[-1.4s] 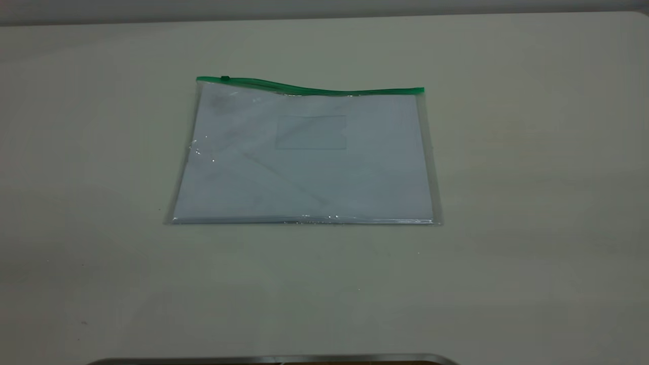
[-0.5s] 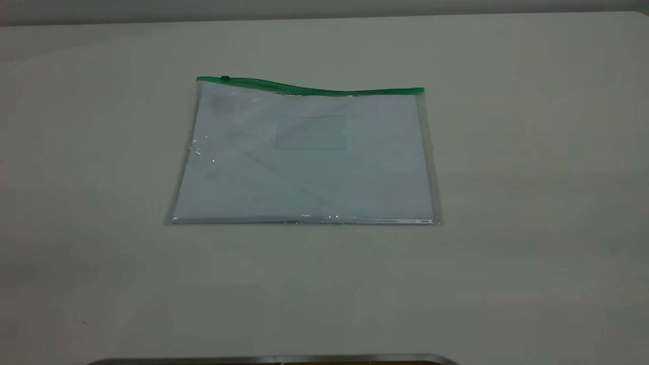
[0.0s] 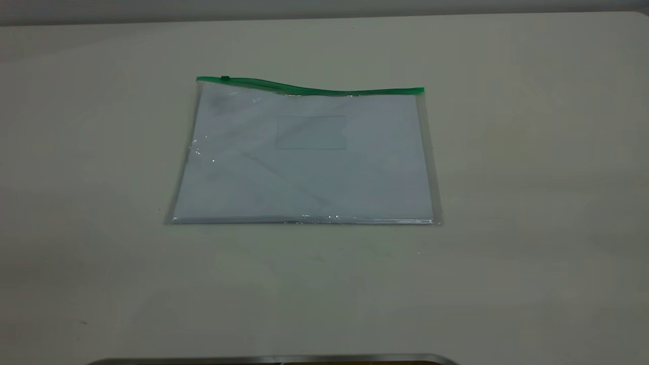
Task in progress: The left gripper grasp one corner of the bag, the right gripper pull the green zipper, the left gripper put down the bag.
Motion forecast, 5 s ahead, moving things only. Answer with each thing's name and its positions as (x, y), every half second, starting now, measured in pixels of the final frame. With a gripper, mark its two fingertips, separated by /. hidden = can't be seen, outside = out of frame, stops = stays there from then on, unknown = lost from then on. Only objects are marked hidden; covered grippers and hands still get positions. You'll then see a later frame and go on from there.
clear document bag with green zip: (307, 155) (307, 155) (307, 155) (307, 155) (307, 155) (307, 155) (307, 155) (307, 155) (310, 155) (319, 157) (336, 161)
green zipper slider: (225, 78) (225, 78) (225, 78) (225, 78) (225, 78) (225, 78) (225, 78) (225, 77) (228, 73) (247, 66) (280, 56)
robot's left gripper: outside outside outside outside outside/(48, 53) (135, 87)/(165, 81) (180, 95)/(205, 89) (203, 102)/(224, 92) (217, 97)/(230, 90) (242, 90)/(244, 90) (278, 84)/(278, 86)

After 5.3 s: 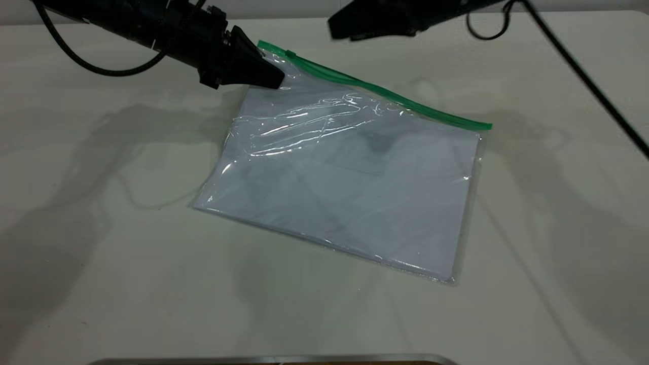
clear document bag with green zip: (346, 165) (353, 171) (358, 174) (358, 174) (358, 175) (358, 175) (352, 166) (331, 156) (307, 143) (298, 137) (296, 131)
green zipper slider: (290, 54) (300, 57) (306, 59) (306, 60) (306, 63) (307, 62) (307, 52) (309, 52) (324, 65) (348, 71) (376, 75)
robot's left gripper: (283, 79)/(284, 81) (287, 80)/(287, 82) (300, 83)/(300, 86) (300, 82)/(300, 85) (300, 82)/(300, 85) (301, 82)/(301, 84) (292, 67)/(292, 69) (271, 53)/(271, 54) (244, 45)/(244, 47) (238, 44)/(238, 45) (235, 33)/(235, 34)
robot's right gripper: (332, 29)/(347, 31) (311, 46)/(329, 46) (305, 51)/(323, 53) (288, 57)/(306, 58) (294, 61)/(300, 61) (299, 60)/(300, 60) (303, 52)/(304, 52) (306, 53)/(308, 53) (323, 67)/(325, 66) (343, 74)/(345, 73) (377, 72)/(379, 71)

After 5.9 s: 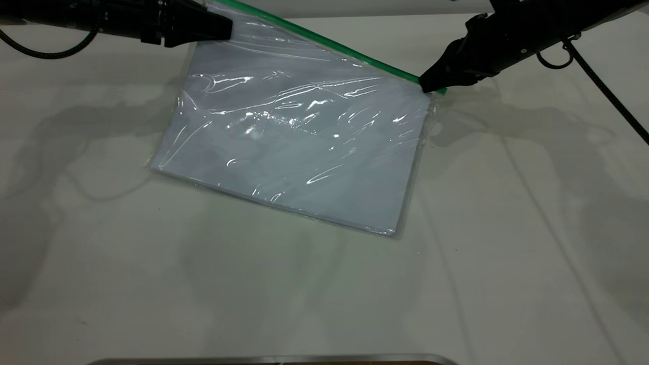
clear document bag with green zip: (292, 121) (304, 137) (316, 153) (326, 165) stops
green zipper slider: (426, 83) (435, 93) (444, 102) (451, 109) stops
robot's left gripper: (232, 29)/(232, 30) (232, 29)/(232, 30) (255, 71)/(258, 71) outside outside outside outside outside outside outside outside
robot's right gripper: (424, 86)/(426, 85) (429, 86)/(431, 85) outside outside outside outside outside outside outside outside outside

